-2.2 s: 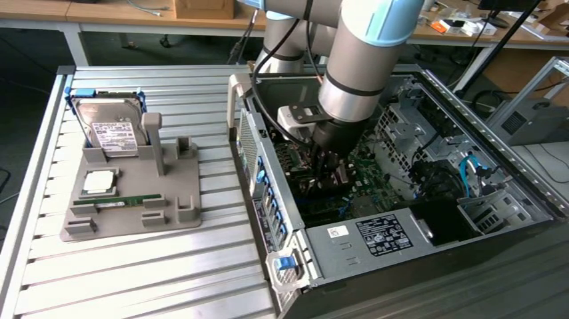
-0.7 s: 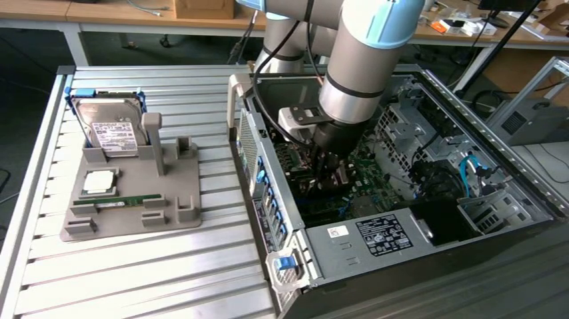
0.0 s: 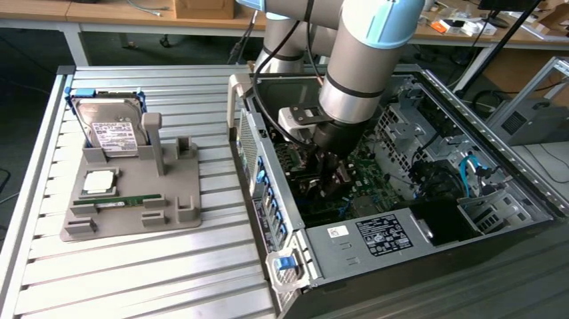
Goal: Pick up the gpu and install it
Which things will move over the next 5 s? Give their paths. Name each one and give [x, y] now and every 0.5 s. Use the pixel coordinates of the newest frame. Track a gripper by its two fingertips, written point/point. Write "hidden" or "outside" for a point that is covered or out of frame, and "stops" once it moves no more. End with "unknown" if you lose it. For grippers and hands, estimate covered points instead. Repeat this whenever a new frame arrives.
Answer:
gripper: [309, 176]/[319, 198] [308, 172]/[321, 201] [308, 170]/[321, 199] [307, 165]/[320, 195] [307, 161]/[319, 191] [307, 156]/[320, 186] [308, 160]/[317, 180] [310, 166]/[314, 175] [314, 171]/[314, 172] [325, 172]/[325, 173] [335, 172]/[335, 172]

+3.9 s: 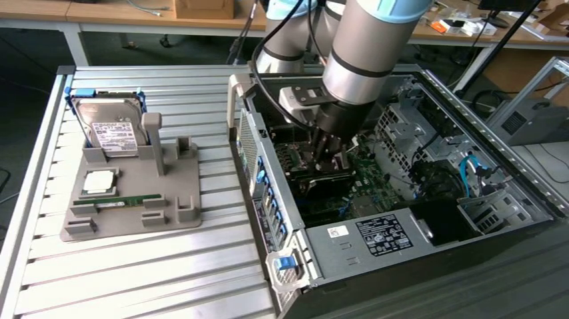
gripper: [313, 171]/[313, 172] [323, 172]/[323, 173] [334, 172]/[334, 172] [339, 172]/[339, 172] [339, 172]/[339, 172] [339, 172]/[339, 172] [337, 172]/[338, 172] [323, 175]/[323, 175] [313, 175]/[313, 175] [307, 176]/[307, 176] [304, 177]/[304, 177]

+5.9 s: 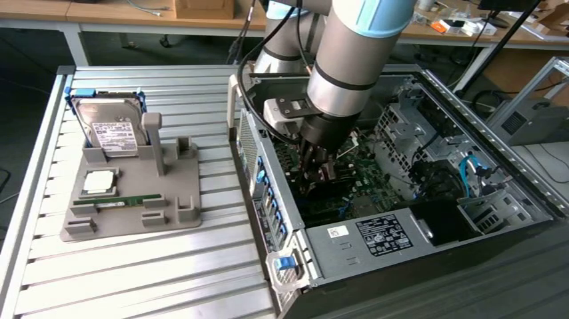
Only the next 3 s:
gripper: [301, 181]/[301, 181] [301, 182]/[301, 182] [301, 183]/[302, 183] [302, 184]/[302, 184] [304, 177]/[304, 178] [312, 175]/[312, 176] [325, 174]/[325, 174]

